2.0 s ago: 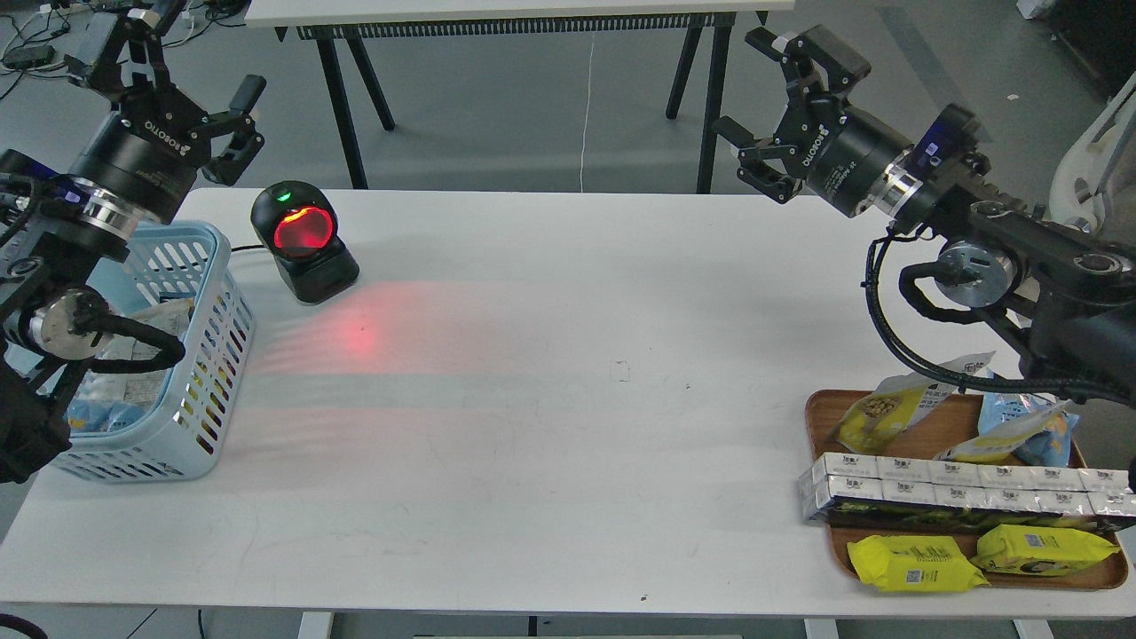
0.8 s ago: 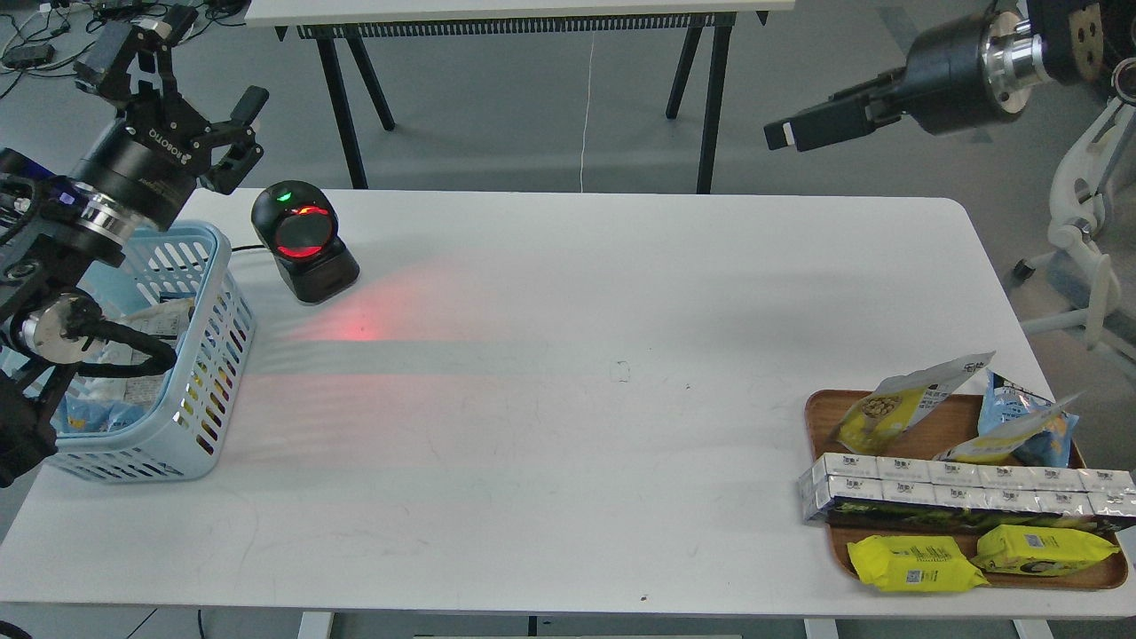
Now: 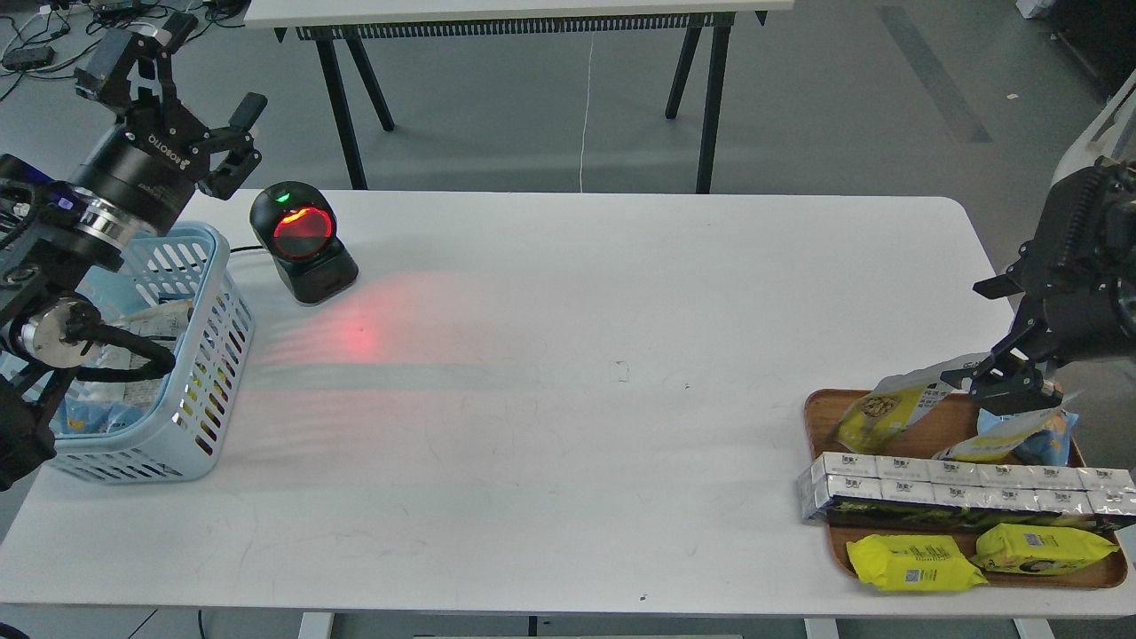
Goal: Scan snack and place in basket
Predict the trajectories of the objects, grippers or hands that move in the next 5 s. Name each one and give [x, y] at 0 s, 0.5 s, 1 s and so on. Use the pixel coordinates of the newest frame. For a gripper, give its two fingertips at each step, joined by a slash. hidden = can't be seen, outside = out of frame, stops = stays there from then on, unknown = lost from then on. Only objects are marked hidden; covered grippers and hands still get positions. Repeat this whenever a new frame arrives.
yellow and white snack pouch: [903, 403] [903, 403] [891, 399] [894, 390] [837, 361] [761, 324] [630, 315] [550, 362] [518, 414] stops
robot's left gripper: [201, 29]/[263, 103] [199, 38]/[259, 111] [188, 42]/[248, 114] [189, 40]/[249, 113] [190, 38]/[251, 111] [190, 37]/[251, 109] [187, 37]/[248, 110] [185, 36]/[245, 109] [185, 36]/[245, 109] [165, 17]/[233, 91] outside
robot's right gripper: [951, 369]/[981, 286] [928, 394]/[953, 317] [856, 371]/[867, 345] [873, 378]/[880, 360] [888, 361]/[888, 361] [857, 307]/[857, 307] [621, 296]/[621, 296] [520, 364]/[520, 364] [499, 437]/[507, 357] [446, 253]/[493, 203] outside

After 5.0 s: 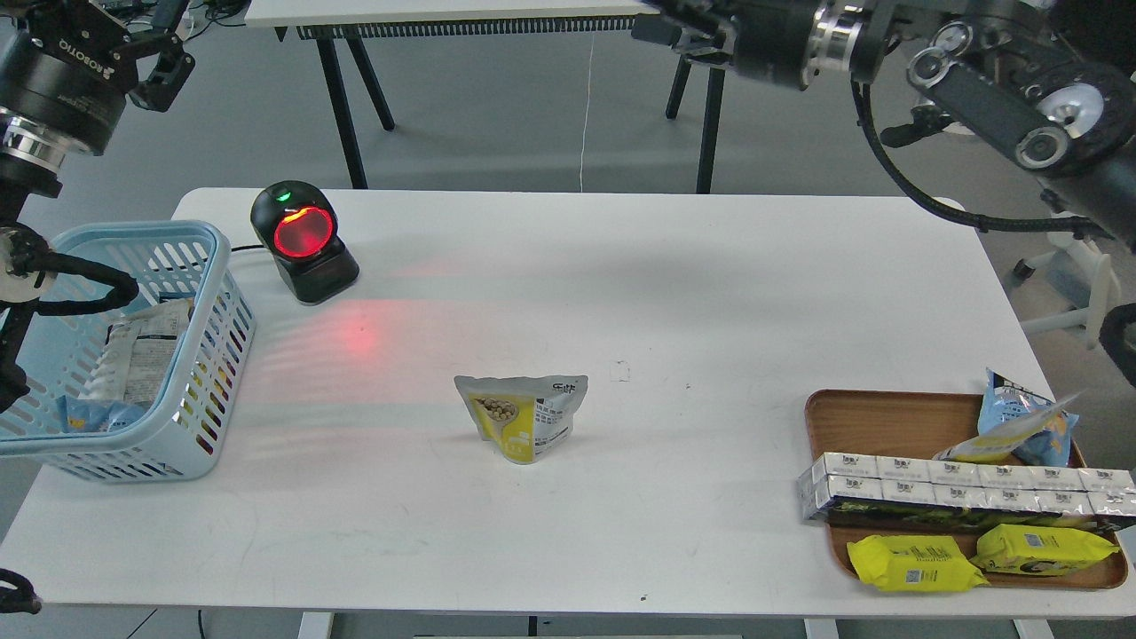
yellow and white snack pouch: [522, 414] [522, 414] [522, 414] [522, 414] [522, 414] [522, 414] [513, 392] [470, 326] [386, 276] [330, 236] [352, 233]
robot's left gripper: outside outside outside/[557, 13] [584, 312]/[542, 266] [523, 397]/[490, 342] [536, 406]/[522, 381] [525, 384]/[525, 384] [477, 311]/[477, 311] [352, 222]/[352, 222] [302, 200]/[302, 200] [343, 195]/[343, 195]
robot's right gripper: outside outside outside/[815, 27] outside/[832, 50] outside/[838, 55] outside/[843, 59] outside/[843, 70] outside/[845, 68] outside/[842, 61] outside/[832, 58] outside/[815, 64]

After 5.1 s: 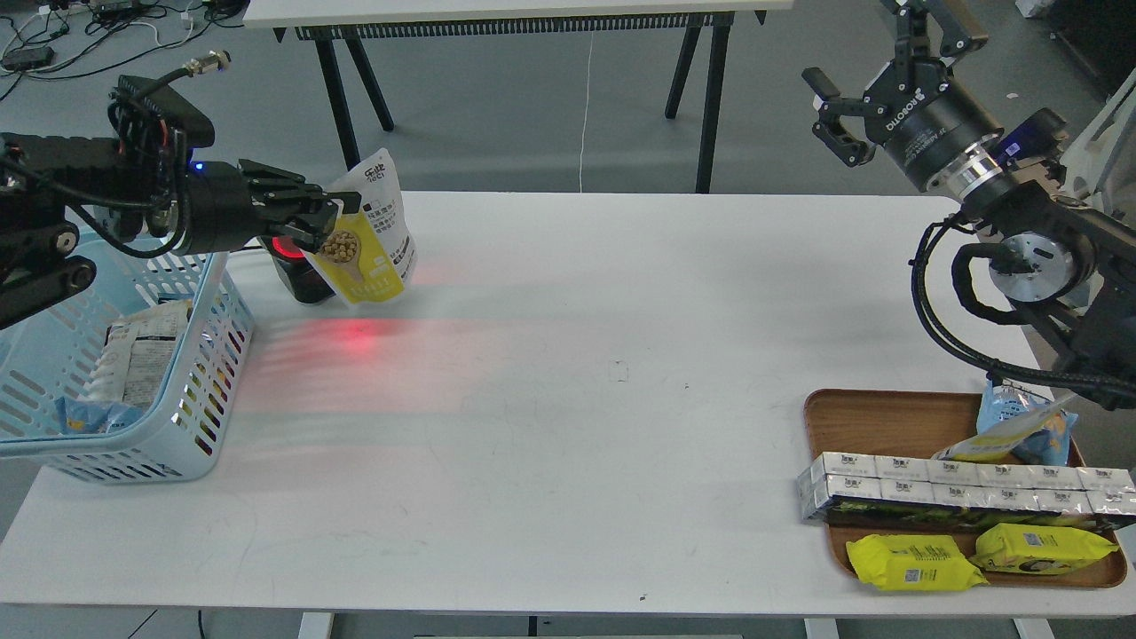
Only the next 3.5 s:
yellow and white snack pouch: [360, 234] [229, 178] [137, 189] [116, 252] [136, 300] [158, 311] stops
robot's left gripper: [347, 197]/[347, 197] [200, 139]/[200, 139] [5, 123]/[5, 123] [93, 221]/[93, 221] [126, 270]/[103, 263] [180, 122]/[128, 136] outside/[283, 13] outside/[361, 61]
robot's right gripper: outside/[815, 65] outside/[817, 62] outside/[812, 61] outside/[820, 56] outside/[820, 63] outside/[793, 53] outside outside/[827, 60]

